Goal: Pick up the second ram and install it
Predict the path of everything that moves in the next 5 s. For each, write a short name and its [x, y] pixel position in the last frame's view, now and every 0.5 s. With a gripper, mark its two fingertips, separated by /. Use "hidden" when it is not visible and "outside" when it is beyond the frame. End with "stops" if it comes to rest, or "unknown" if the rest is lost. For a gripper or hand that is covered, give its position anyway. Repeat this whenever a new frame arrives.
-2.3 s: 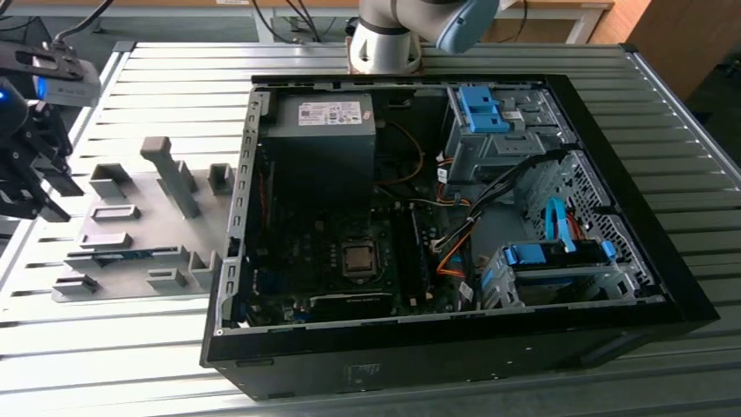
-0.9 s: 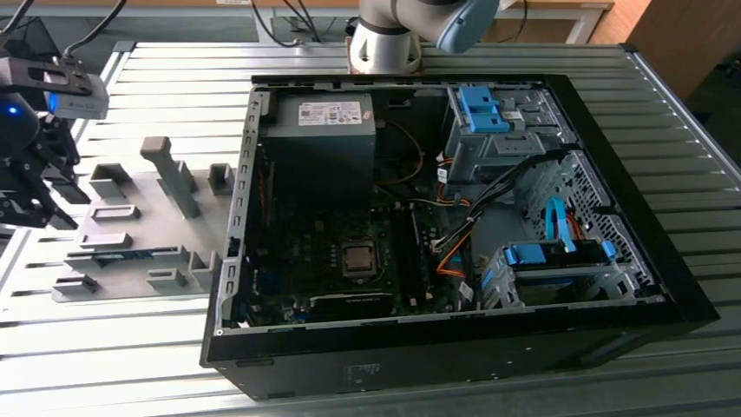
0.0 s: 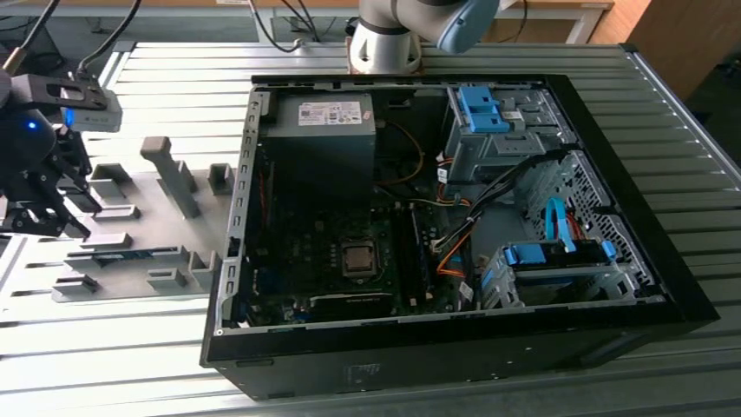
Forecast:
gripper: [94, 213]/[83, 236] [94, 213]/[84, 237] [98, 216]/[88, 239] [102, 220]/[92, 243] [104, 220]/[95, 243] [105, 225]/[96, 248] [108, 229]/[99, 252] [113, 233]/[104, 255] [117, 236]/[108, 258] [119, 238]/[111, 260] [122, 240]/[114, 262]

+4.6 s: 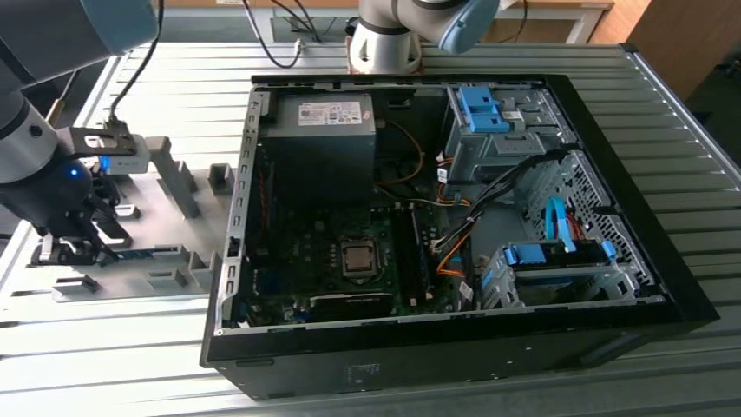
gripper: [120, 239]/[112, 261] [122, 240]/[114, 263] [122, 241]/[114, 262] [122, 245]/[117, 261] [124, 247]/[118, 263] [124, 251]/[120, 261] stops

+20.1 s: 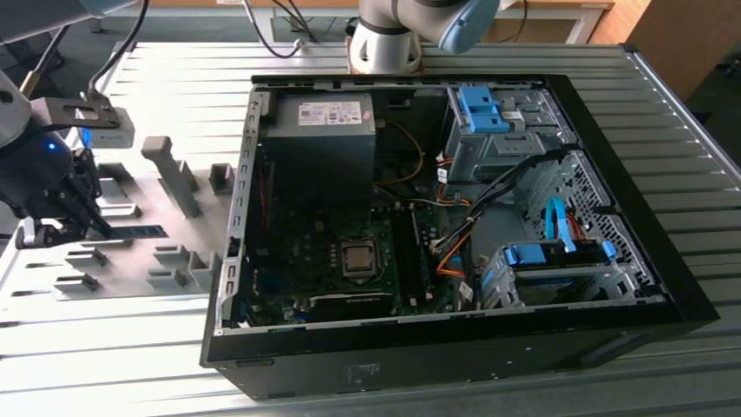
green RAM stick: [108, 234] [104, 230] [101, 225] [97, 220] [94, 216] [92, 213] [89, 210] [87, 208] [85, 206] stops
gripper: [103, 234]/[102, 237] [100, 231]/[98, 234] [96, 227]/[95, 230] [92, 223]/[91, 226] [88, 219]/[87, 222] [85, 216]/[84, 219] [83, 213]/[82, 217] [80, 211]/[79, 214] [79, 209]/[77, 212] stops

